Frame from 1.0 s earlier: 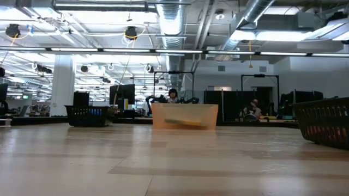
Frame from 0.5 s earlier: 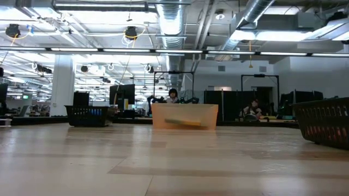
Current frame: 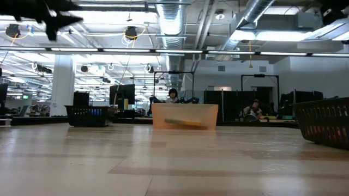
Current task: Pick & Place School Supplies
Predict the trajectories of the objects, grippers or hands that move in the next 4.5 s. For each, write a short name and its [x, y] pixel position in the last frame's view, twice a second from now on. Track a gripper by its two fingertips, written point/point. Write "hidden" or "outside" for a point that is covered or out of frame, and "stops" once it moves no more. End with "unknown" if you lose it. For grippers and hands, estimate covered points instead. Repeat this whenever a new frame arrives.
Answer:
robot's left gripper: [84, 18]/[83, 8] [98, 50]/[96, 41] [98, 49]/[96, 40] [98, 60]/[98, 52] [98, 63]/[99, 55] [97, 49]/[94, 38] [96, 46]/[91, 35] [97, 51]/[93, 40] stops
robot's right gripper: outside outside/[307, 1] [283, 19]/[278, 25] [268, 64]/[266, 68] stops

